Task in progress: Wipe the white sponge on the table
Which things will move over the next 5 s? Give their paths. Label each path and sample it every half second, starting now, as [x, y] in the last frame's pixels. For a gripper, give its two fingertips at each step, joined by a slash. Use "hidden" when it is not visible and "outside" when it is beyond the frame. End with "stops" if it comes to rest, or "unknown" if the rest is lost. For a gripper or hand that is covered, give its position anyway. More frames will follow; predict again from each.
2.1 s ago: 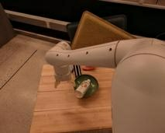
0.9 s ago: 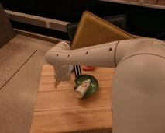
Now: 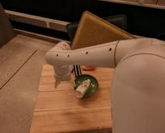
robot's right gripper: [58, 88]/[74, 86] [60, 76]/[76, 75] [67, 63]/[81, 63] [71, 63]/[85, 62] [62, 63]/[75, 61] [63, 69]/[74, 67] [62, 71]/[72, 69] [61, 70]/[71, 68] [59, 70]/[69, 67] [57, 74]/[68, 70] [58, 75]/[68, 71]

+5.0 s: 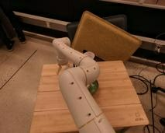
blue-grey sponge: [68, 71] [68, 71] [68, 72] [64, 72] [62, 71] [64, 70] [71, 68] [72, 67] [67, 67] [61, 69] [60, 73]
robot's right gripper: [58, 75]/[68, 71] [59, 76]/[69, 72] [62, 76]/[67, 74] [62, 73]/[63, 73] [57, 72]/[57, 72] [60, 72]/[60, 72] [67, 70]/[68, 70] [69, 69]/[70, 68] [63, 68]/[64, 68] [58, 70]/[58, 70] [55, 75]/[56, 74]

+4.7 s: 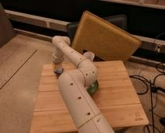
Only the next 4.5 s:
blue-grey sponge: [59, 70] [62, 75] [73, 75] [72, 71] [70, 68] [63, 69] [61, 71] [68, 72] [68, 71] [66, 70]
robot's right gripper: [55, 72]/[56, 72] [57, 77]/[58, 76] [68, 77]/[69, 77] [70, 71]/[71, 70] [67, 68]/[67, 68] [59, 70]/[60, 69] [58, 72]/[58, 72] [65, 74]/[66, 74] [60, 72]/[69, 70] [57, 71]/[69, 68]

